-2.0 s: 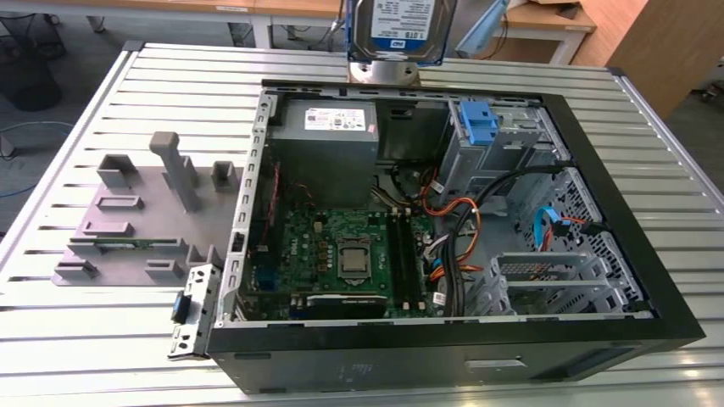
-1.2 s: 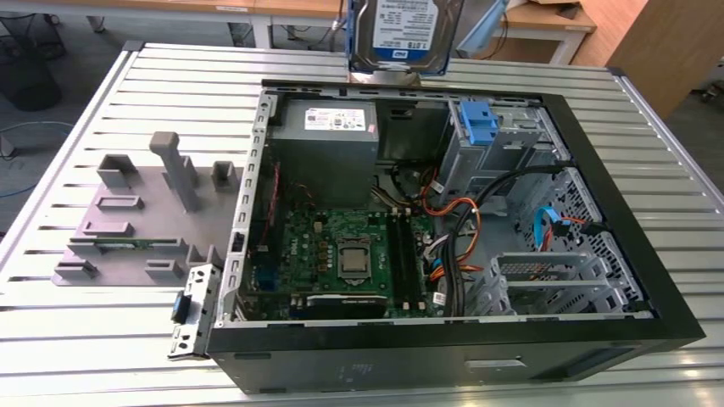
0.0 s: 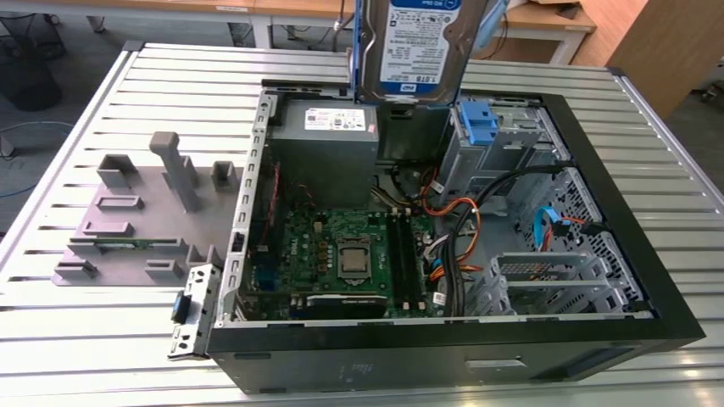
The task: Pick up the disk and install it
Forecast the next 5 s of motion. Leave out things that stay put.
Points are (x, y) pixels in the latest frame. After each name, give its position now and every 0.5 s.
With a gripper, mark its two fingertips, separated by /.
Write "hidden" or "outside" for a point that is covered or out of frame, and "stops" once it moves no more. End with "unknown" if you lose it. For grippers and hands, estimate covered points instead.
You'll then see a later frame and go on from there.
hard disk in blue caddy: (416, 36) (420, 46) (423, 57) (424, 59) (425, 60) (428, 61) (430, 63) (432, 65) (435, 66) stops
gripper: (406, 6)/(409, 19) (408, 18)/(412, 31) (411, 30)/(414, 44) (411, 35)/(415, 50) (412, 36)/(415, 51) (414, 37)/(418, 51) (421, 37)/(426, 52) (424, 40)/(428, 55) (424, 42)/(429, 57) stops

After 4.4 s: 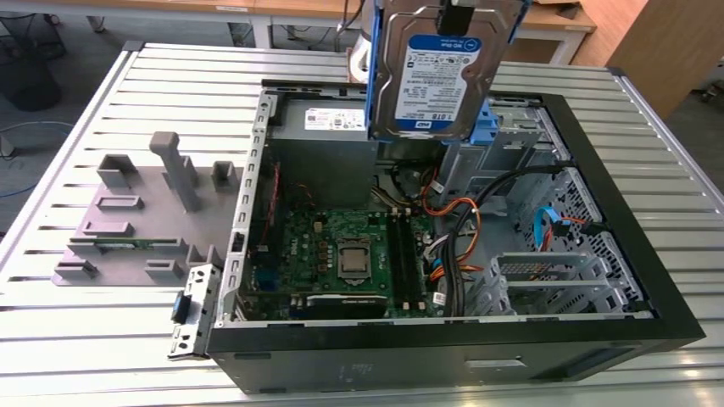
hard disk in blue caddy: (437, 68) (437, 70) (438, 72) (438, 73) (439, 75) (440, 80) (441, 84) (443, 88) (444, 92) (445, 95) (447, 101)
gripper: (425, 44)/(429, 59) (425, 47)/(429, 62) (425, 48)/(429, 63) (425, 49)/(429, 64) (426, 52)/(431, 68) (427, 57)/(432, 73) (429, 60)/(433, 77) (430, 64)/(435, 81) (431, 67)/(436, 84) (432, 70)/(437, 88) (434, 74)/(439, 93)

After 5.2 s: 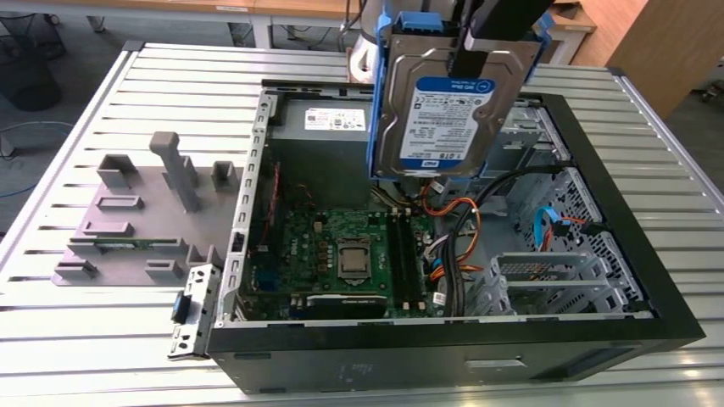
hard disk in blue caddy: (448, 103) (449, 110) (451, 118) (451, 128) (452, 137) (453, 147) (454, 154) (455, 157) (456, 160) (457, 163) (462, 164)
gripper: (435, 77)/(440, 95) (437, 83)/(442, 102) (438, 90)/(444, 110) (438, 101)/(444, 121) (439, 111)/(445, 132) (441, 121)/(447, 143) (442, 130)/(449, 153) (444, 137)/(451, 161) stops

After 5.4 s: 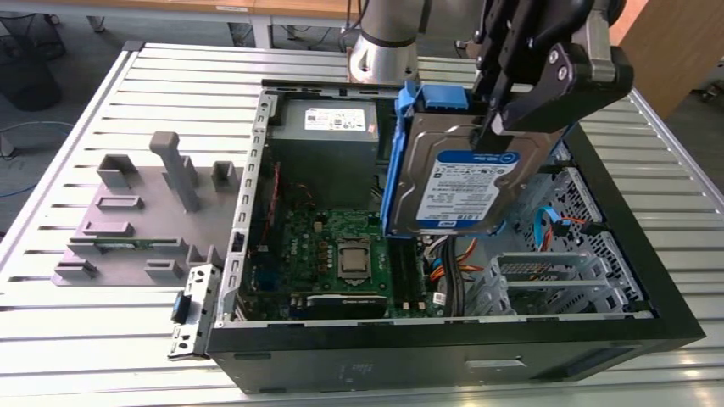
hard disk in blue caddy: (469, 165) (482, 165) (497, 166) (510, 166) (517, 166) (520, 171) (521, 177) (528, 185) (534, 193) (552, 196) (570, 199)
gripper: (456, 138)/(464, 162) (471, 139)/(479, 163) (485, 140)/(494, 163) (503, 140)/(513, 164) (509, 141)/(519, 164) (510, 142)/(520, 166) (514, 150)/(525, 174) (519, 158)/(530, 184) (528, 164)/(540, 190) (549, 168)/(562, 194) (571, 171)/(586, 197)

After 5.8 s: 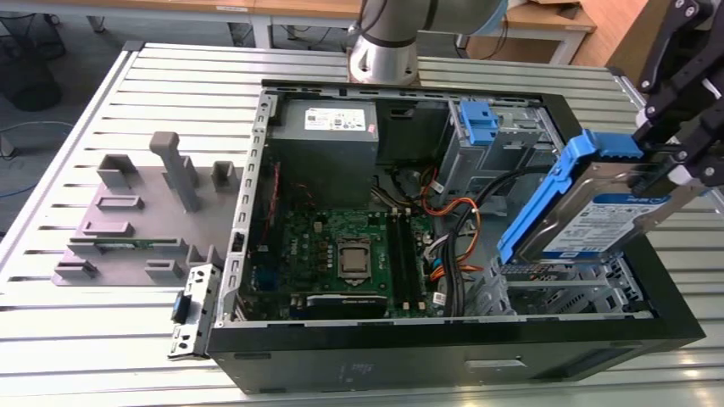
hard disk in blue caddy: (600, 203) (603, 207) (607, 210) (611, 213) (608, 214) (607, 215) (605, 216) (605, 217) stops
gripper: (607, 174)/(624, 200) (621, 176)/(638, 202) (623, 181)/(641, 207) (622, 185)/(639, 211) (619, 188)/(636, 214) (619, 189)/(635, 214) (617, 190)/(634, 216) (616, 191)/(632, 217) stops

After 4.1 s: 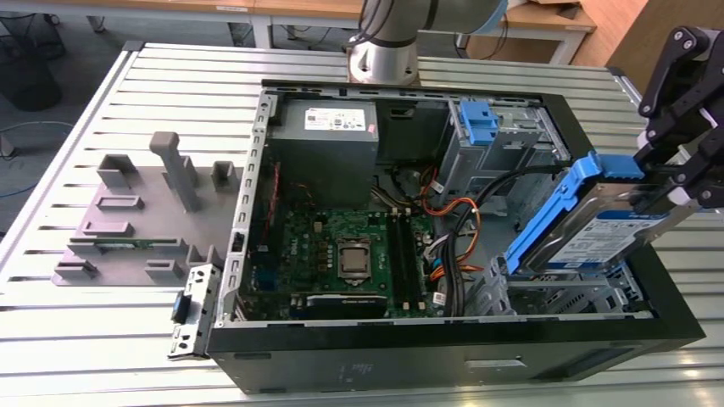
hard disk in blue caddy: (603, 218) (601, 220) (601, 220) (600, 220) (600, 220) (596, 223) (592, 227) (588, 231) (585, 234) stops
gripper: (615, 192)/(631, 218) (613, 194)/(629, 220) (612, 195)/(628, 221) (612, 196)/(628, 221) (611, 196)/(627, 221) (610, 196)/(625, 221) (606, 200)/(622, 225) (601, 207)/(616, 232) (595, 214)/(609, 239) (591, 220)/(604, 245) (591, 220)/(604, 245)

